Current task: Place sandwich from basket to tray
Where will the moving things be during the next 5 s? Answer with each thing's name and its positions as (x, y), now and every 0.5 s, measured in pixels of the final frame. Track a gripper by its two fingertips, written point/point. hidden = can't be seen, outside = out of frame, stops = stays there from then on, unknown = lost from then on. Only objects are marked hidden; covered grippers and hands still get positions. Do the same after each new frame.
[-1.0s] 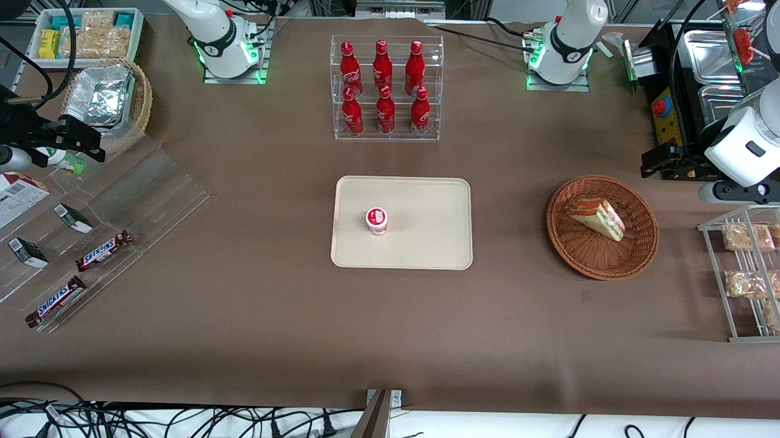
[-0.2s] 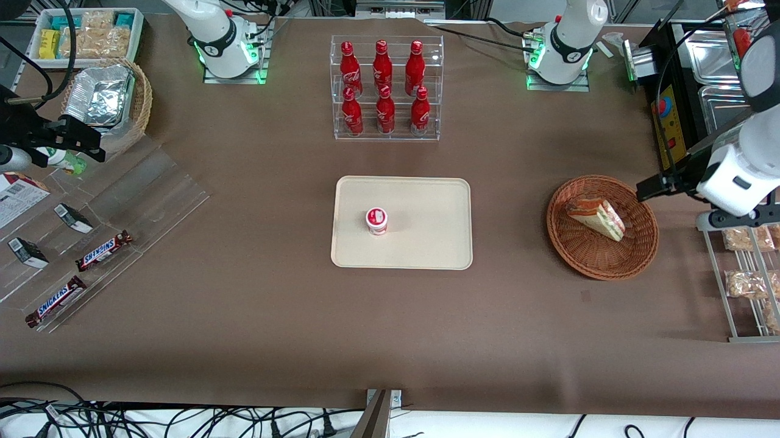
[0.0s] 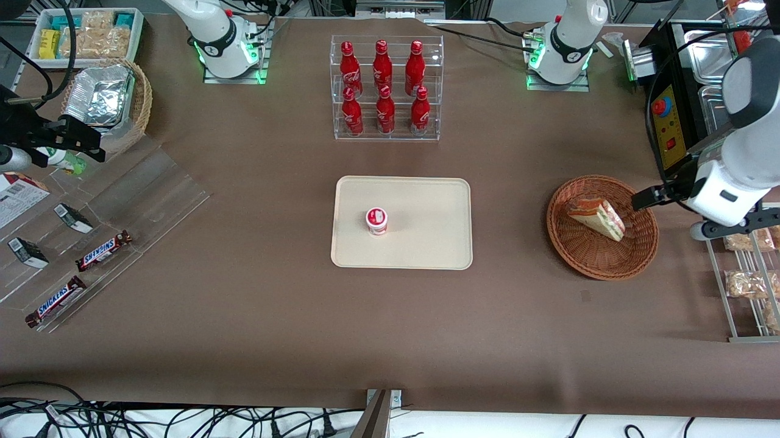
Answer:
wrapped triangular sandwich: (597, 218) (597, 218) (597, 218) (597, 218) (597, 218) (597, 218) (600, 220) (613, 220) (633, 216) (631, 212) (584, 207)
gripper: (634, 207)/(677, 197) (614, 224)/(646, 204) (612, 231)/(635, 207) (600, 230)/(618, 206) (596, 227)/(612, 203) (592, 226)/(605, 204) (592, 222)/(598, 213) (608, 217)/(612, 213) (633, 213)/(639, 208) (629, 206)/(637, 203) (589, 195)/(597, 196)

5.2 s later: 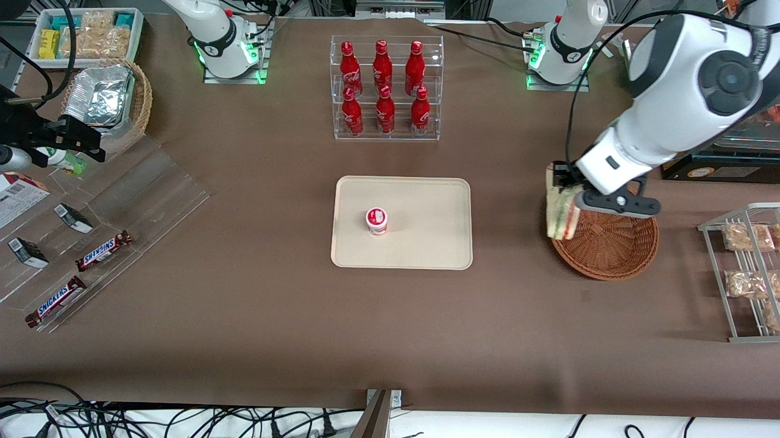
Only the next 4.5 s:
wrapped triangular sandwich: (562, 204) (509, 210) (457, 217) (444, 218) stops
gripper: (558, 190)/(567, 191) (489, 194)/(497, 194) (450, 205)/(458, 205) (439, 207)/(445, 208) (439, 209)/(445, 209) (429, 209)/(453, 211) (443, 224)/(479, 222) (492, 234)/(533, 225) (534, 229)/(576, 219) (575, 201)/(622, 198)

